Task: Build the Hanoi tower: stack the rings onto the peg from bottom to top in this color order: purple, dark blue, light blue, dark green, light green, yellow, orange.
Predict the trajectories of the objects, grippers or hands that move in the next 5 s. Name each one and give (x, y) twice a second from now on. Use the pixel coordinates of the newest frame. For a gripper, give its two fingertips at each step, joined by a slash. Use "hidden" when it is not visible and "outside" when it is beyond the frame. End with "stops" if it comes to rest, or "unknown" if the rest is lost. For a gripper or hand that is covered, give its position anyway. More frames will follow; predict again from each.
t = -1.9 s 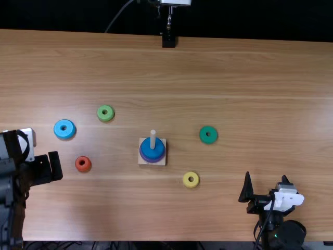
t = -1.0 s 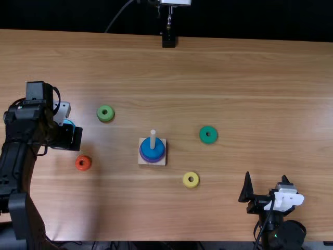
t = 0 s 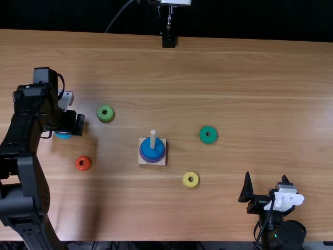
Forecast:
light blue ring: (65, 129) (65, 129) (65, 129) (65, 129) (65, 129) (66, 133) (70, 129) (98, 124) (120, 122) (131, 127) (141, 130)
robot's left gripper: (49, 128)/(79, 131) (51, 129)/(80, 132) (51, 121)/(81, 123) (51, 126)/(81, 128) (56, 127)/(76, 128) (54, 130)/(75, 131) (61, 125)/(84, 128) (95, 115)/(118, 120) (110, 117)/(134, 124) (122, 120)/(145, 130) (133, 122)/(154, 134)

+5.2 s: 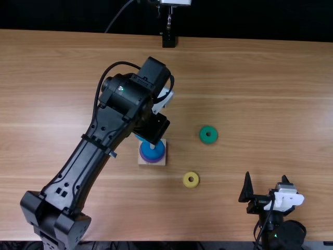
light blue ring: (145, 130) (149, 131) (152, 132) (155, 139) (156, 142) stops
robot's left gripper: (137, 123)/(158, 135) (142, 124)/(163, 136) (143, 126)/(164, 137) (145, 122)/(169, 135) (143, 110)/(172, 124) (92, 78)/(129, 87) (48, 104)/(87, 106) (51, 152)/(87, 155) (55, 168)/(89, 170) (52, 170)/(87, 172) (52, 175)/(87, 176)

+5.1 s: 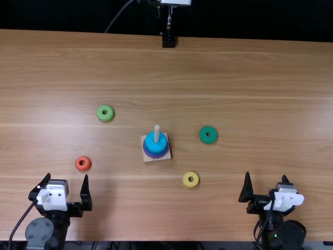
robot's right gripper: (248, 173)/(282, 175) (248, 173)/(282, 175) (248, 173)/(282, 175) (259, 165)/(297, 169) (245, 146)/(284, 143) (213, 135)/(246, 133) (203, 123)/(234, 123) (201, 130)/(230, 130) (195, 132)/(224, 131) (194, 135)/(222, 134) (193, 133)/(221, 132)

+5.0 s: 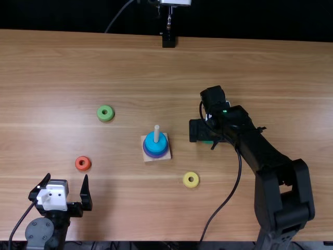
dark green ring: (208, 134) (207, 134) (201, 134) (191, 128) hidden hidden hidden hidden hidden (156, 139) (156, 139)
robot's right gripper: (193, 133)/(221, 132) (198, 133)/(216, 133) (190, 132)/(209, 131) (178, 127)/(198, 124) (156, 119)/(177, 113) (148, 127)/(169, 120) (146, 128)/(167, 120) (145, 128)/(166, 121) (145, 130)/(165, 122) (139, 129)/(167, 119) (148, 93)/(180, 86)

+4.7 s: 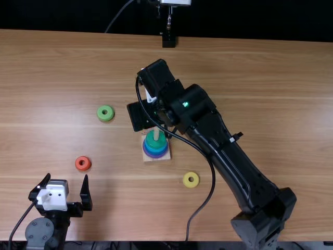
robot's right gripper: (131, 113)/(161, 103) (172, 86)/(206, 81) (223, 97)/(257, 98) (252, 113)/(289, 114) (250, 150)/(286, 151) (241, 169)/(274, 169) (240, 171)/(273, 171) stops

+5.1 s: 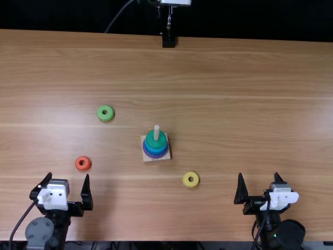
robot's left gripper: (53, 173)/(88, 175) (44, 172)/(82, 172) (44, 144)/(81, 144) (64, 115)/(99, 116) (77, 110)/(108, 113) (89, 113)/(118, 120) (91, 109)/(120, 115) (93, 109)/(120, 115) (97, 110)/(116, 114) (99, 102)/(116, 106) (95, 109)/(113, 113)

